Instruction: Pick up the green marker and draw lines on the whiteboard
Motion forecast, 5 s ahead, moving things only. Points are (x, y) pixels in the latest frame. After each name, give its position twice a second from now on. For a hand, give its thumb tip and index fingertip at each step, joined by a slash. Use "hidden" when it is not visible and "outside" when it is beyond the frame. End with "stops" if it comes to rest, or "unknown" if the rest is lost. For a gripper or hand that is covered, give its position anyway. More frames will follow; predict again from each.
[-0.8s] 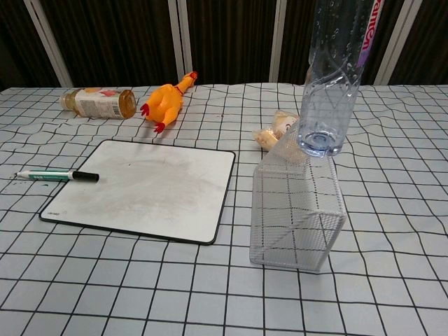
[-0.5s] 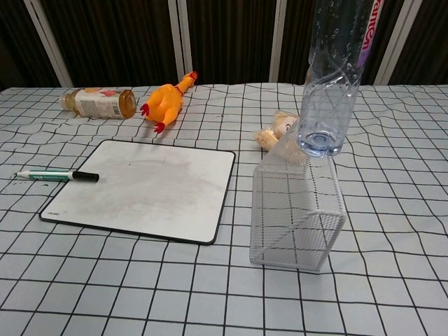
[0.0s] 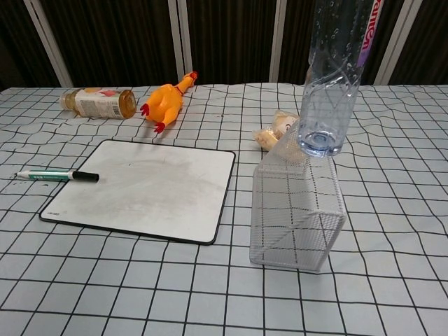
green marker with black cap: (57, 176) (57, 176) (57, 176) (57, 176) (59, 173) (84, 144) (134, 125) (165, 136) (166, 146) (143, 137) (158, 124)
robot hand with orange thumb: outside outside (15, 165)/(25, 144) (45, 179)/(53, 162) (61, 179)/(65, 166) (86, 151)/(86, 136) (138, 130)/(135, 111) (169, 141)/(167, 122) (168, 152)/(169, 133) (146, 142)/(147, 125) (163, 129)/(159, 112)

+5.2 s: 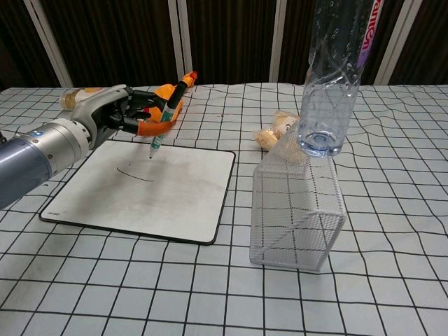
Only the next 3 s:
green marker with black cap: (167, 119) (193, 133) (198, 140) (174, 152) (135, 162) (109, 88) (79, 115)
robot hand with orange thumb: (172, 124)/(166, 106) (197, 139)/(193, 123) (202, 145)/(198, 128) (178, 156)/(177, 141) (140, 166)/(141, 150) (116, 94)/(110, 73) (82, 123)/(81, 106)

